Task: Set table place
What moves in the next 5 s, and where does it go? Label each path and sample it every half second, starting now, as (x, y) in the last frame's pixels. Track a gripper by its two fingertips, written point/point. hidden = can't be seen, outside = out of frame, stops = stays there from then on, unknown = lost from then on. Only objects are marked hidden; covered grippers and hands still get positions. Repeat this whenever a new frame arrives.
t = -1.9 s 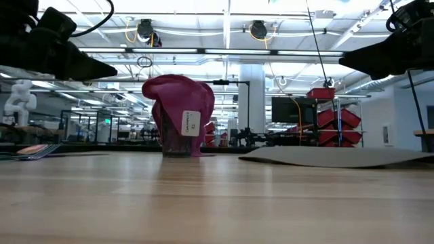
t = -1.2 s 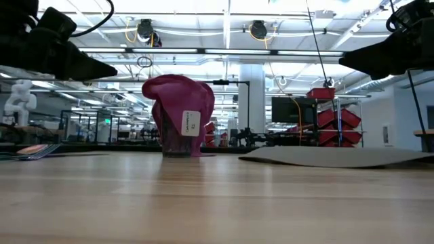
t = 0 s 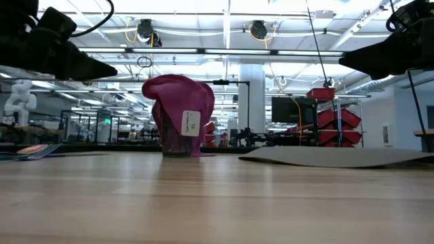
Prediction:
robot's left gripper: (117, 72)/(115, 71) (117, 72)/(115, 71) (117, 72)/(115, 71) (117, 72)/(115, 71) (117, 72)/(115, 71) (117, 72)/(115, 71) (117, 72)/(115, 71) (117, 72)/(115, 71) (118, 67)/(116, 65) (118, 68)/(115, 63) (119, 53)/(117, 48)
robot's right gripper: (343, 58)/(338, 62) (343, 58)/(338, 62) (343, 58)/(338, 62) (343, 58)/(338, 62) (343, 58)/(338, 62) (343, 58)/(338, 62) (343, 58)/(338, 62) (343, 61)/(338, 60) (343, 59)/(338, 61) (343, 54)/(338, 60) (340, 46)/(337, 54)

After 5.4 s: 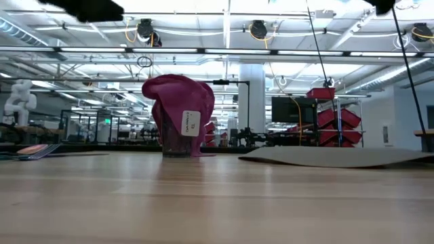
robot's left gripper: (128, 18)/(128, 13) (162, 39)/(161, 40) (162, 65)/(155, 63) (176, 77)/(170, 79) (173, 82)/(171, 83) (173, 82)/(173, 82) (176, 80)/(176, 80) (175, 80)/(175, 80) (176, 78)/(174, 81) (177, 77)/(174, 80) (179, 69)/(178, 73)
robot's right gripper: outside (289, 12)/(291, 12) (288, 36)/(287, 38) (286, 51)/(285, 54) (282, 50)/(281, 53) (281, 49)/(280, 53) (290, 82)/(288, 83) (339, 123)/(328, 123) (369, 119)/(347, 121) (408, 164)/(376, 155) (408, 176)/(383, 161)

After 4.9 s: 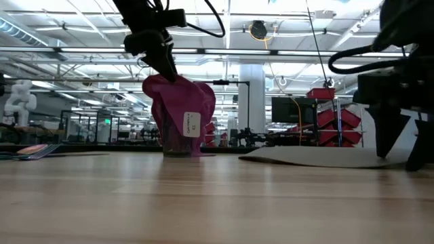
magenta cloth napkin: (182, 110) (181, 111) (181, 113) (181, 113) (181, 114) (182, 113) (182, 108) (170, 95) (159, 68) (155, 58) (139, 75)
gray placemat: (338, 157) (334, 155) (330, 154) stops
robot's left gripper: (177, 75)/(175, 79) (189, 43)/(189, 45) (179, 53)/(176, 56) (163, 69)/(157, 72) (171, 83)/(166, 88) (174, 80)/(172, 82) (173, 78)/(173, 78) (184, 30)/(184, 30) outside outside outside
robot's right gripper: (412, 178)/(384, 163) (391, 166)/(378, 154) (389, 168)/(374, 156) (356, 147)/(339, 132) (345, 143)/(329, 129) (341, 141)/(327, 126) (340, 140)/(326, 126) (325, 134)/(314, 121) (305, 126)/(297, 114) (253, 63)/(257, 58) outside/(228, 4)

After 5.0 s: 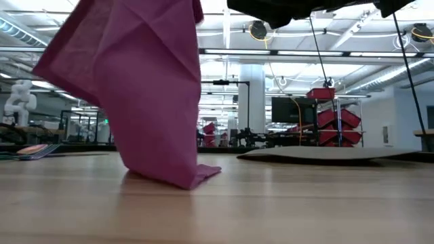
magenta cloth napkin: (139, 75) (165, 79) (161, 79) (159, 81) (159, 81) (158, 81) (169, 79) (189, 81) (200, 96) (212, 111) (225, 126)
robot's left gripper: outside outside outside outside outside outside outside outside (141, 60)/(138, 61) (196, 7)/outside (236, 18)/(248, 15)
robot's right gripper: outside/(228, 4) (220, 30)/(219, 36) (213, 34)/(213, 38) (217, 24)/(216, 30) (215, 24)/(215, 30) (213, 36)/(213, 36) (256, 22)/(256, 22) (295, 3)/(295, 3) (302, 15)/(302, 15) (288, 18)/(288, 19) (272, 32)/(272, 32)

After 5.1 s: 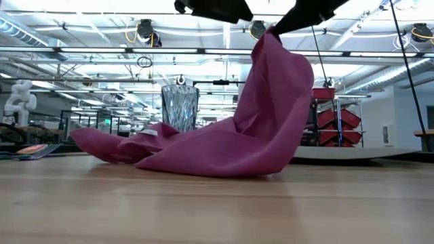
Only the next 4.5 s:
magenta cloth napkin: (227, 129) (226, 127) (223, 122) (214, 112) (216, 105) (217, 102) (217, 98) (216, 94) (214, 94) (211, 90)
robot's left gripper: (239, 20)/(251, 18) (248, 33)/(262, 32) (237, 45)/(250, 48) (217, 59)/(228, 66) (194, 56)/(203, 63) (172, 67)/(179, 74) (150, 70)/(157, 77) (137, 68)/(143, 74) (120, 76)/(125, 83) (123, 69)/(123, 69)
robot's right gripper: (271, 34)/(271, 34) (267, 32)/(267, 32) (264, 10)/(264, 10) outside outside outside outside stops

